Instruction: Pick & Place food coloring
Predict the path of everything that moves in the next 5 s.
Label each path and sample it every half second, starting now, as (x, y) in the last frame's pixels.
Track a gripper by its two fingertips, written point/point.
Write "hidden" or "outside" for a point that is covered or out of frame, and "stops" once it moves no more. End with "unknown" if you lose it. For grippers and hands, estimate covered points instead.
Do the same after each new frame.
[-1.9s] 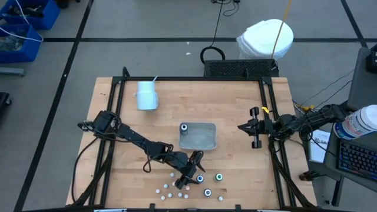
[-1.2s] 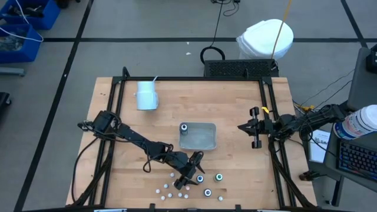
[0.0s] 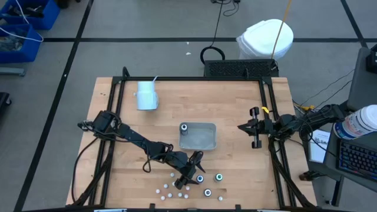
blue food coloring bottle: (200, 179) (200, 179) (200, 179) (201, 177) (201, 174) (198, 165) (193, 152) (187, 139) (185, 136) stops
robot's left gripper: (206, 173)/(199, 184) (205, 176)/(200, 183) (206, 177)/(200, 185) (206, 176)/(202, 183) (207, 173)/(204, 178) (202, 164)/(200, 169) (197, 146)/(196, 152) (189, 133)/(190, 139) (187, 131)/(189, 136) stops

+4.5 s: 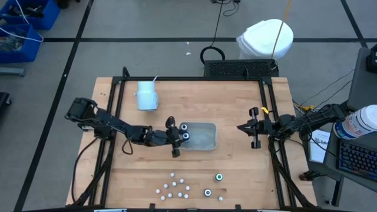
robot's left gripper: (189, 132)/(190, 138) (186, 132)/(188, 136) (185, 132)/(187, 137) (185, 131)/(187, 136) (185, 132)/(186, 137) (185, 131)/(188, 139) (183, 131)/(186, 140) (173, 131)/(176, 139) (172, 131)/(173, 134) (173, 134)/(173, 134) (176, 139)/(176, 139)
robot's right gripper: (236, 129)/(236, 129) (236, 129)/(236, 129) (236, 129)/(236, 129) (236, 129)/(236, 129) (236, 129)/(236, 129) (236, 129)/(236, 129) (236, 129)/(236, 129) (234, 131)/(234, 131) (231, 134)/(231, 134) (228, 135)/(228, 135) (226, 135)/(226, 135)

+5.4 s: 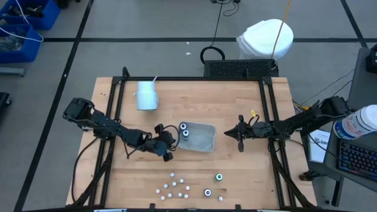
robot's left gripper: (177, 141)/(177, 141) (176, 141)/(176, 142) (170, 136)/(170, 137) (170, 136)/(170, 137) (172, 137)/(172, 137) (174, 138)/(174, 138) (177, 137)/(177, 138) stops
robot's right gripper: (226, 134)/(226, 134) (225, 133)/(225, 133) (216, 128)/(216, 128) (195, 135)/(196, 130) (190, 140)/(191, 132) (188, 137)/(190, 129) (188, 137)/(190, 129) (186, 137)/(188, 129) stops

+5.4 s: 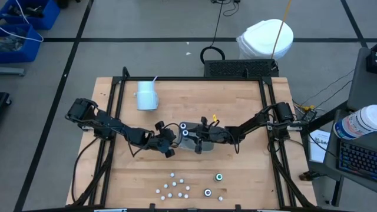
robot's right gripper: (185, 134)/(186, 131) (184, 135)/(185, 132) (182, 136)/(183, 132) (181, 137)/(182, 133) (181, 139)/(182, 132) (181, 139)/(182, 131) (182, 136)/(183, 128) (205, 140)/(204, 135) (223, 135)/(223, 135) (225, 130)/(225, 130) (225, 138)/(225, 138)

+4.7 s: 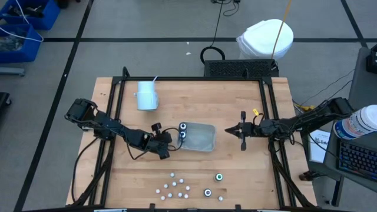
green food coloring bottle: (218, 178) (218, 178) (218, 178) (218, 178) (218, 178) (218, 178) (217, 177) (217, 171) (208, 156) (202, 146) (198, 138)
robot's right gripper: (225, 130)/(225, 130) (226, 147)/(226, 147) (224, 168)/(223, 164) (224, 183)/(219, 172) (219, 183)/(214, 172) (219, 182)/(215, 174) (217, 180)/(215, 176) (219, 174)/(217, 169) (209, 158)/(207, 153) (195, 139)/(195, 134) (190, 132)/(190, 128)

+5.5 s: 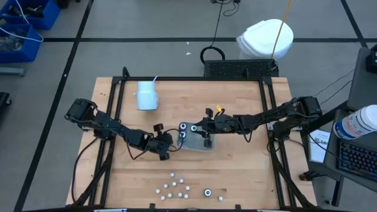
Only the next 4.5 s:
robot's right gripper: (192, 130)/(192, 125) (189, 128)/(190, 124) (188, 128)/(189, 124) (187, 129)/(189, 122) (192, 127)/(193, 118) (215, 132)/(215, 126) (222, 141)/(222, 141) (231, 133)/(231, 133) (238, 131)/(238, 131) (237, 135)/(237, 135)

